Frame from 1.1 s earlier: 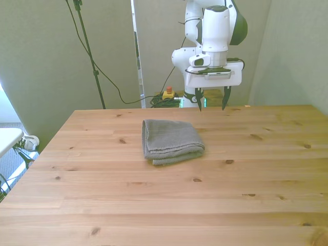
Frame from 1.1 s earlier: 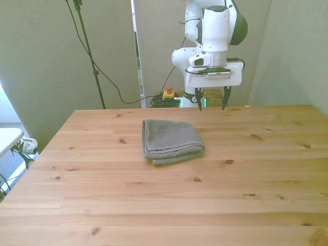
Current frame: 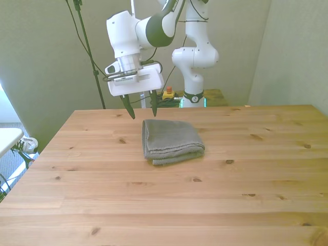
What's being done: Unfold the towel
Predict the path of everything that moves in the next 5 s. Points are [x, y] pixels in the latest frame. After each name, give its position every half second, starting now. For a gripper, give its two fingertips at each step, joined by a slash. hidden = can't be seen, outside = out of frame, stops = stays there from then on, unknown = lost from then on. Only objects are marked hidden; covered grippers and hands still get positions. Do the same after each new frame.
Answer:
gray towel: [172, 141] [172, 141] [172, 141] [172, 142] [173, 142] [177, 142] [190, 139] [205, 140] [211, 143] [216, 147] [220, 150]
gripper: [135, 117]/[154, 114] [135, 127]/[154, 124] [141, 131]/[157, 128] [146, 131]/[155, 129] [153, 129]/[153, 129] [185, 122]/[185, 122] [221, 118]/[221, 118] [242, 119]/[242, 119] [263, 130]/[263, 130] [262, 127]/[264, 125] [220, 125]/[232, 123]

